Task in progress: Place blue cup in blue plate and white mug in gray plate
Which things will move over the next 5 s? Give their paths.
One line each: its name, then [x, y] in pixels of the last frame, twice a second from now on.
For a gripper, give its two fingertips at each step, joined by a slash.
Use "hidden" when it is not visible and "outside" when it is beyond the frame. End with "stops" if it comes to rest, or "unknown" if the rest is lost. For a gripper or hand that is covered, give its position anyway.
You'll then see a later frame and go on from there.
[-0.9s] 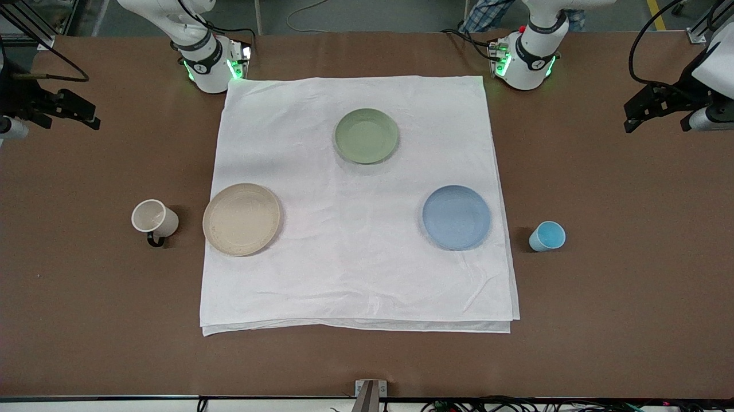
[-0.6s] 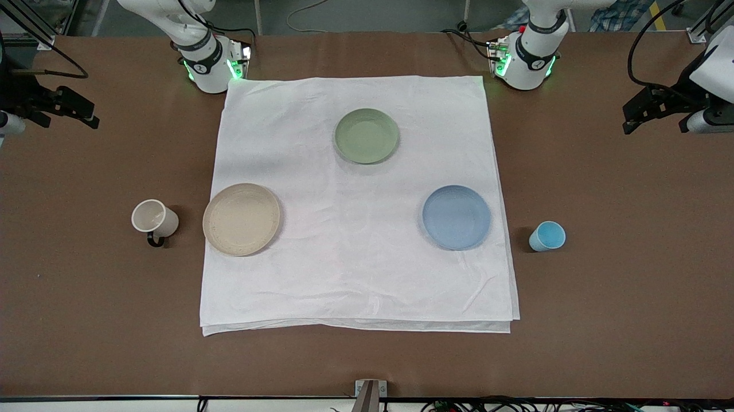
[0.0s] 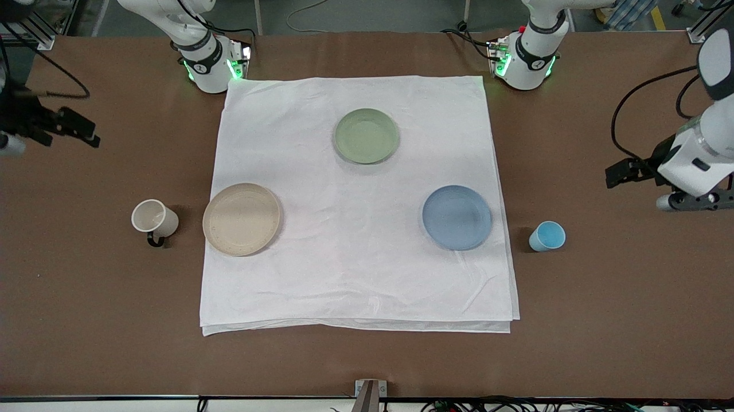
white mug with black handle: [155, 220] [155, 220] [156, 219] [164, 213] [199, 206] [236, 205] stops
blue cup: [547, 237] [547, 237] [547, 237] [547, 237] [525, 233] [474, 222] [460, 217] stops
robot's left gripper: [608, 187]/[652, 185] [574, 220]/[610, 218] [561, 236]/[588, 234] [559, 236]/[568, 236] [542, 236]/[544, 236] [482, 219]/[483, 219] [468, 216]/[472, 216] [487, 223]/[516, 217] [577, 200]/[619, 193] [604, 167]/[652, 164] [621, 140]/[672, 137]
robot's right gripper: [55, 148]/[98, 149] [108, 233]/[141, 236] [142, 233]/[164, 235] [155, 232]/[161, 233] [193, 224]/[199, 226] [226, 223]/[232, 225] [215, 223]/[233, 230] [102, 196]/[142, 199] [37, 174]/[83, 174] [36, 159]/[82, 159] [44, 122]/[88, 120]

